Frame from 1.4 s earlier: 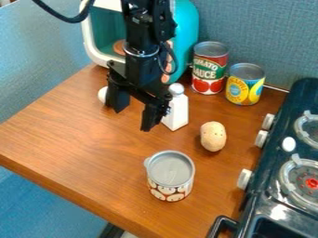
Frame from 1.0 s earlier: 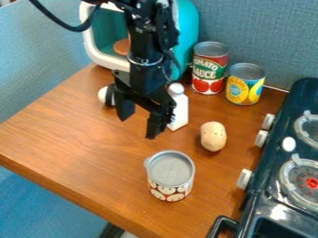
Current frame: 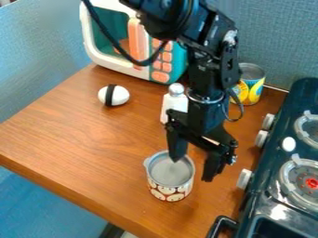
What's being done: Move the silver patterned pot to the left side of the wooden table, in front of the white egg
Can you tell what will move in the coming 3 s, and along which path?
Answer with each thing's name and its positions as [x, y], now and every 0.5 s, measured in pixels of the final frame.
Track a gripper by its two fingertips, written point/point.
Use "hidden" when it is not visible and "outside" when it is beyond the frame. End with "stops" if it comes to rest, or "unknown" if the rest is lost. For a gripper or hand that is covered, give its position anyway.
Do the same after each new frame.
silver patterned pot: [170, 175] [170, 175] [159, 171] [129, 156] [93, 137] [83, 136] [82, 137]
black robot gripper: [176, 159]/[207, 180] [171, 171]/[200, 193] [157, 168]/[184, 191] [124, 150]/[151, 170] [84, 122]/[110, 136] [78, 114]/[104, 127] [86, 107]/[112, 120]

